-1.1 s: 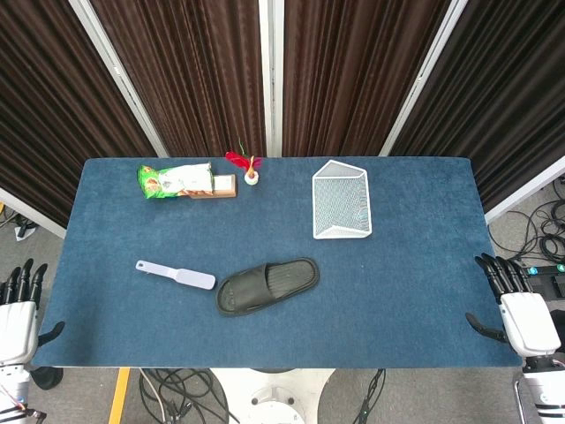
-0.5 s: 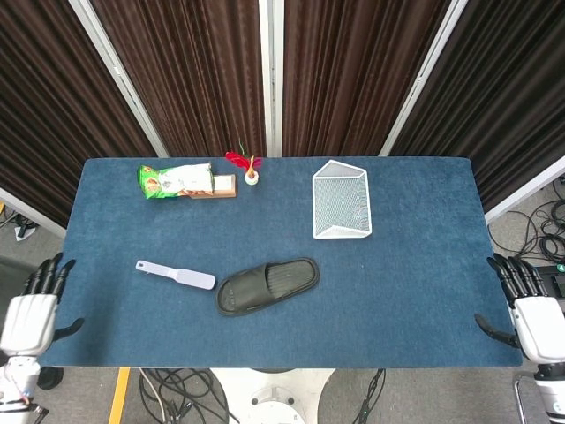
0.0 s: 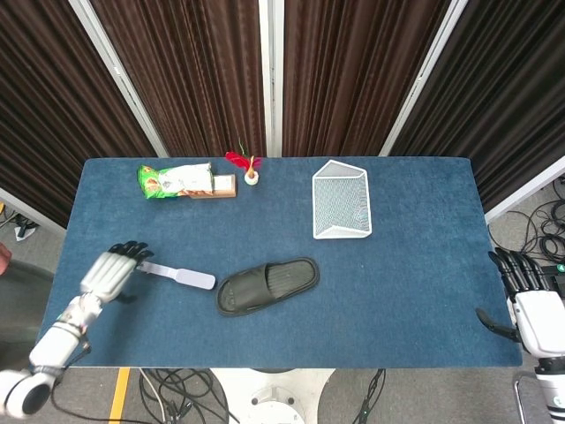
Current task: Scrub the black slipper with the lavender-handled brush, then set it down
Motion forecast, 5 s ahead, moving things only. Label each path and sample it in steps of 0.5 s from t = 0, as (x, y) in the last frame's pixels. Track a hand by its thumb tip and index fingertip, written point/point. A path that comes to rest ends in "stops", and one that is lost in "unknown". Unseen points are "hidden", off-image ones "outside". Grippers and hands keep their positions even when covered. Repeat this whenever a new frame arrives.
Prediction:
lavender-handled brush: (177, 275) (177, 275) (177, 275) (177, 276) (177, 276) (181, 277) (186, 273) (194, 270) (204, 280) (219, 290) (228, 298)
left robot hand: (134, 299)/(154, 254) (149, 287)/(163, 251) (154, 289)/(165, 258) (155, 290)/(165, 262) (157, 291)/(166, 266) (160, 286)/(168, 267) (167, 279)/(175, 262) (176, 277)/(184, 260) (186, 286)/(195, 269) (202, 294)/(210, 278) (212, 301)/(220, 285)
right robot hand: (477, 309)/(488, 252) (480, 308)/(493, 252) (483, 309)/(496, 253) (486, 310)/(500, 254) (487, 311)/(502, 255) (489, 311)/(505, 255) (476, 311)/(485, 254) (434, 309)/(428, 254) (360, 304)/(330, 257) (316, 292)/(284, 253) (311, 290)/(282, 257)

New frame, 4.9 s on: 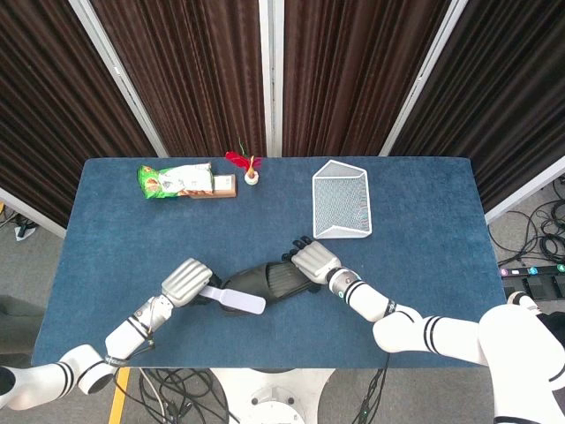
lavender-handled brush: (227, 298) (229, 296) (224, 292) (222, 295) (219, 278) (223, 282) (224, 278) (207, 258) (204, 263) (206, 250) (206, 248)
left robot hand: (211, 300)/(219, 284) (213, 295)/(222, 279) (209, 286)/(218, 270) (205, 289)/(214, 273) (201, 275)/(209, 258) (204, 278)/(212, 261) (205, 273)/(214, 257) (187, 257)/(196, 241) (186, 261)/(187, 227) (168, 263)/(176, 212) (86, 276)/(76, 225)
right robot hand: (311, 290)/(282, 257) (311, 291)/(283, 259) (311, 292)/(282, 261) (311, 292)/(282, 261) (310, 293)/(281, 262) (309, 293)/(281, 261) (309, 293)/(281, 261) (312, 294)/(283, 262) (320, 280)/(288, 243) (377, 270)/(353, 223) (462, 287)/(467, 232)

